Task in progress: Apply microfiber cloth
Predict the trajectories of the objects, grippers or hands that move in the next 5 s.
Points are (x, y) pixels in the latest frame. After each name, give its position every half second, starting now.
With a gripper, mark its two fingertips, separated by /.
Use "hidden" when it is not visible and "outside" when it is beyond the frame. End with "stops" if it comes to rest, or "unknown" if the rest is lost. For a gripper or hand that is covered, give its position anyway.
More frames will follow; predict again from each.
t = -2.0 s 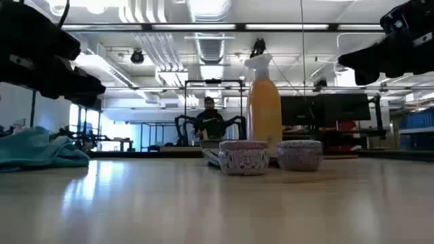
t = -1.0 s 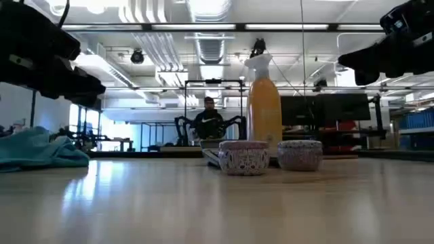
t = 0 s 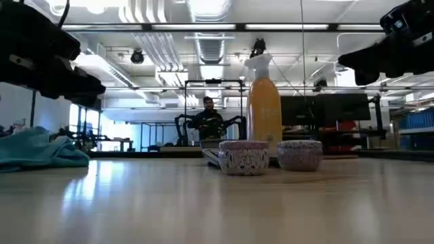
pink smartphone: (336, 157) (336, 157) (336, 157) (336, 157) (336, 157) (338, 157) (347, 160) (357, 163) (365, 169) (367, 182) (382, 189)
left gripper: (104, 89)/(100, 108) (104, 89)/(100, 108) (104, 89)/(100, 108) (105, 89)/(100, 108) (107, 78)/(100, 101) (113, 47)/(99, 86) (114, 68)/(100, 101) (114, 90)/(100, 117) (128, 106)/(110, 124) (136, 142)/(127, 133) (149, 171)/(156, 132)
right gripper: (339, 60)/(357, 83) (339, 60)/(360, 93) (336, 65)/(357, 98) (327, 92)/(336, 94) (324, 131)/(332, 134) (329, 144)/(335, 146) (344, 150)/(350, 151) (359, 156)/(364, 157) (372, 163)/(379, 165) (350, 150)/(361, 154) (350, 131)/(374, 133)

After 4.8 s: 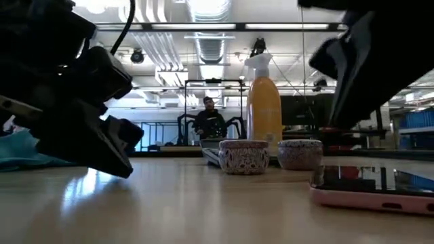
pink smartphone: (382, 189) (382, 189) (379, 189) (343, 181) (314, 163) (298, 148) hidden hidden hidden hidden hidden
left gripper: (129, 175)/(142, 134) (178, 164)/(176, 130) (234, 184)/(216, 152) (252, 193)/(233, 164) (258, 194)/(238, 167) (246, 194)/(240, 171) outside outside outside outside outside
right gripper: (331, 125)/(344, 128) (378, 139)/(419, 140) (358, 154)/(432, 171) (316, 146)/(390, 162) (293, 134)/(348, 159) (289, 133)/(319, 157) outside outside outside outside outside

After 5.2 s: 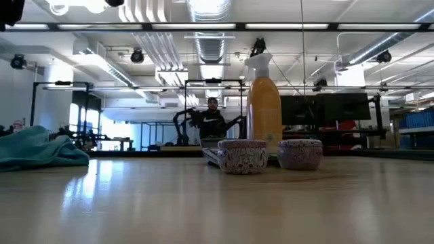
pink smartphone: hidden hidden hidden (241, 3) (293, 16) (345, 62) (316, 109) (288, 124) (270, 123) (261, 122) (270, 120)
orange spray bottle: (264, 110) (264, 110) (264, 110) (264, 110) (264, 110) (264, 110) (262, 110) (238, 109) (218, 109) (213, 109) (205, 108)
dark tray: (239, 153) (239, 153) (239, 153) (239, 153) (239, 153) (239, 153) (238, 153) (223, 153) (218, 153) stops
left gripper: outside outside outside outside (162, 62)/(148, 62) (164, 104)/(148, 101) (169, 139)/(156, 139) (173, 137)/(164, 137) (176, 128)/(168, 128) (178, 108)/(170, 109) (173, 90)/(165, 91)
right gripper: outside outside outside outside (290, 14)/(300, 23) (308, 54)/(319, 62) (287, 96)/(293, 104) (258, 109)/(266, 118) (243, 99)/(251, 111) (236, 98)/(243, 110) (241, 98)/(251, 110)

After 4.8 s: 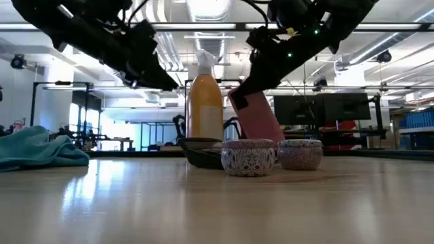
pink smartphone: (257, 119) (289, 120) (283, 111) (257, 96) (252, 85) (258, 82) (263, 80) (265, 84) stops
left gripper: (178, 87)/(170, 89) (165, 96)/(159, 94) (169, 104)/(163, 103) (184, 81)/(182, 87) (192, 87)/(189, 79) (193, 81)/(189, 76) (193, 77)/(189, 74) (194, 77)/(190, 75) (201, 69)/(198, 64) (200, 66)/(199, 60) (199, 71)/(198, 65)
right gripper: (231, 96)/(239, 108) (258, 102)/(269, 114) (255, 92)/(264, 105) (237, 70)/(243, 84) (233, 59)/(238, 73) (239, 58)/(244, 71) (243, 58)/(249, 71) (245, 62)/(251, 75) stops

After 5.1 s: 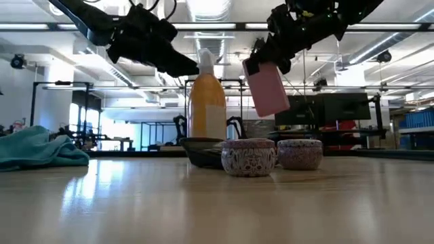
pink smartphone: (266, 86) (254, 83) (249, 85) (242, 87) (247, 88) (247, 84) (247, 83) (249, 85) (245, 85) (233, 81) (227, 74)
left gripper: (199, 72)/(197, 66) (199, 69)/(192, 59) (203, 72)/(201, 62) (204, 72)/(207, 61) (203, 69)/(200, 57) (206, 67)/(198, 54) (210, 65)/(200, 58) (213, 63)/(203, 69) (216, 63)/(203, 76) (218, 65)/(201, 79) (219, 67)/(200, 81)
right gripper: (245, 62)/(251, 75) (237, 60)/(240, 72) (233, 62)/(237, 74) (228, 64)/(231, 76) (230, 66)/(235, 77) (228, 62)/(234, 74) (227, 61)/(233, 73) (229, 63)/(235, 75) (227, 63)/(233, 74) (221, 60)/(225, 69) (215, 50)/(221, 61)

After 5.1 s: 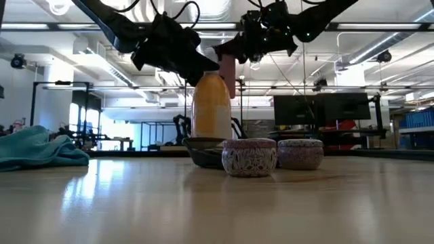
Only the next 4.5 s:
pink smartphone: (226, 73) (224, 70) (223, 72) (223, 71) (225, 54) (234, 59) (245, 71) (248, 77) (239, 76) (231, 74)
orange spray bottle: (211, 106) (210, 106) (210, 107) (210, 107) (210, 108) (209, 107) (208, 106) (206, 105) (203, 105) (199, 104)
left gripper: (219, 67)/(199, 81) (220, 68)/(198, 81) (220, 69)/(198, 82) (220, 70)/(197, 84) (220, 71)/(197, 85) (218, 68)/(195, 82) (216, 63)/(194, 79) (212, 58)/(196, 74) (207, 54)/(204, 67) (202, 49)/(212, 60)
right gripper: (214, 48)/(220, 59) (211, 45)/(217, 55) (213, 48)/(219, 56) (215, 48)/(220, 55) (218, 32)/(219, 40) (221, 42)/(224, 51) (225, 59)/(231, 67) (225, 70)/(233, 77) (221, 72)/(227, 77) (216, 73)/(221, 77)

